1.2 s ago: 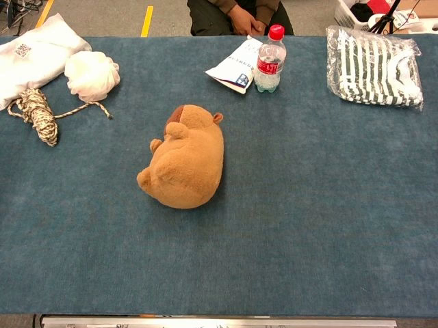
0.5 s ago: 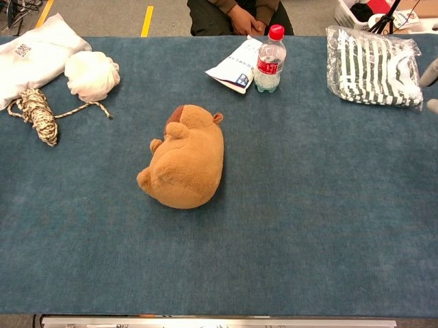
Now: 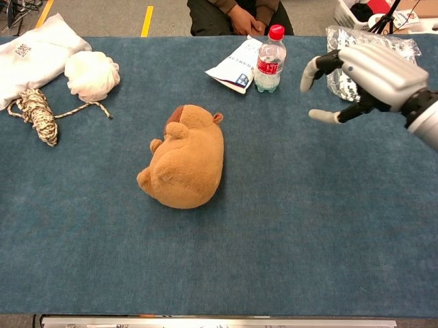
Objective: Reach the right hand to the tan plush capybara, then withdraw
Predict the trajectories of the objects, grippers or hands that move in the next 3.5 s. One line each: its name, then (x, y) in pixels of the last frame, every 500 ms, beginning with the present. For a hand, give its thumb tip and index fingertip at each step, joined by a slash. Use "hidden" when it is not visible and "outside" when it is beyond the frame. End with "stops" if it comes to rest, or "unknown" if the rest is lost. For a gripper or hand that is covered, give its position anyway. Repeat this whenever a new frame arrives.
robot hand: (310, 113)/(303, 91) (250, 125)/(244, 109) (220, 122)/(216, 110) (216, 122)/(215, 115) (221, 120)/(205, 100) (219, 123)/(210, 111) (236, 121)/(215, 88) (286, 102)/(264, 40)

